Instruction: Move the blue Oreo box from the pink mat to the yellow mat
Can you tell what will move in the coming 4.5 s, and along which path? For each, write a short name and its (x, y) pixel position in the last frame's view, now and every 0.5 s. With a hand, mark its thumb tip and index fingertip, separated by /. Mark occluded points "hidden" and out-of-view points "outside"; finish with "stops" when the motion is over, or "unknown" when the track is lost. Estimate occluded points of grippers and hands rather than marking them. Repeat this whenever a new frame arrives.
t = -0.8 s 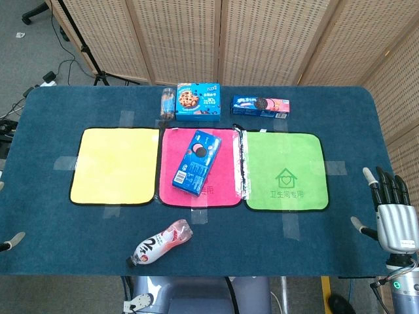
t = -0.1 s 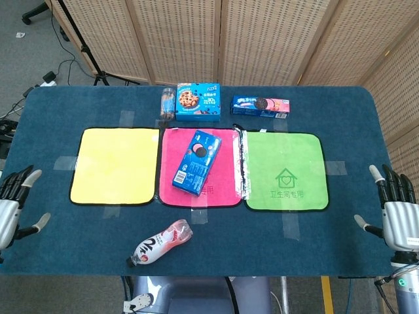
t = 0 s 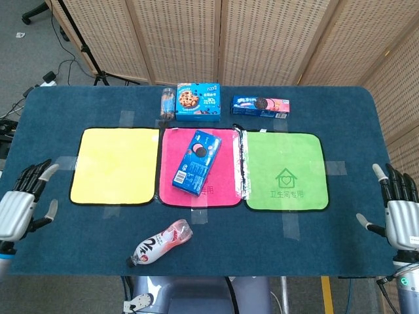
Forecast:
blue Oreo box: (197, 162) (197, 162) (197, 162) (197, 162) (197, 162) (180, 160) (151, 159) (122, 162) (105, 163) (105, 163)
left robot hand: (56, 200)/(58, 166) (139, 176)/(143, 153) (202, 160)/(205, 144) (228, 161)/(230, 148) (231, 168)/(233, 155) (208, 164)/(209, 152) (170, 161)/(171, 148) (136, 160)/(135, 148) (114, 165)/(114, 140) (106, 173)/(111, 126)
right robot hand: (357, 215)/(375, 165) (361, 212)/(380, 162) (368, 209)/(389, 160) (376, 207)/(401, 158) (379, 207)/(406, 158) (377, 207)/(404, 158) (371, 209)/(395, 159) (367, 210)/(389, 161) stops

